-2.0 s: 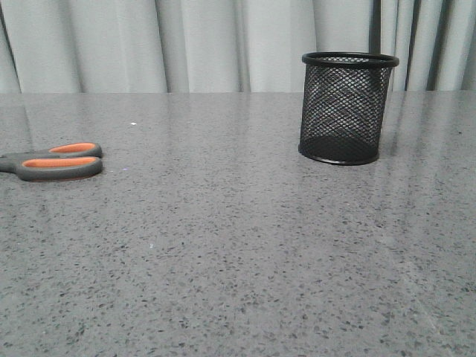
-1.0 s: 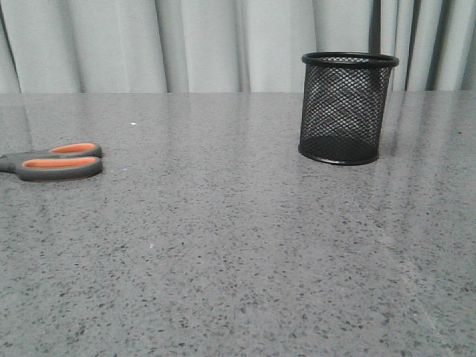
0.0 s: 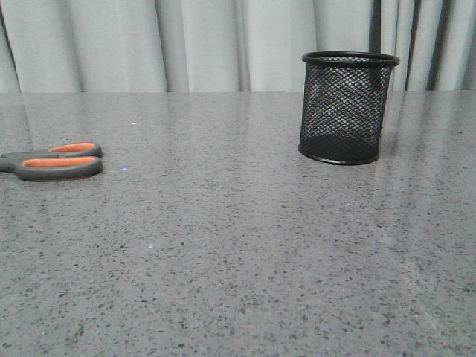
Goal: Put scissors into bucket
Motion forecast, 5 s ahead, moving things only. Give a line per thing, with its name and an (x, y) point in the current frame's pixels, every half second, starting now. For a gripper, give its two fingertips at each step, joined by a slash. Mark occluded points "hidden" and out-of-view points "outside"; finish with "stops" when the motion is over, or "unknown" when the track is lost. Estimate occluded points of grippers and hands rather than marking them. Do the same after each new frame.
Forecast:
grey and orange scissors: (24, 161) (24, 161) (24, 161) (24, 161) (24, 161) (24, 161) (24, 161) (24, 161) (28, 150) (36, 120) hidden
robot's left gripper: outside outside outside outside outside outside (2, 153)/outside (1, 159)/outside outside (2, 91)/outside outside

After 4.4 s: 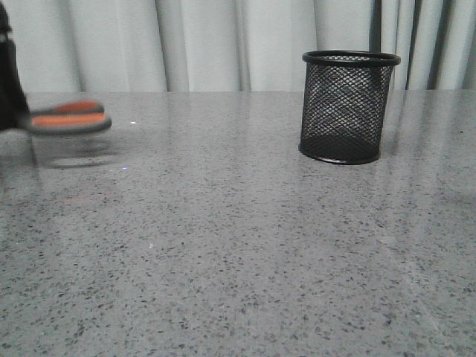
grey and orange scissors: (36, 120) hidden hidden hidden hidden hidden hidden hidden (382, 27) (382, 31) (383, 37)

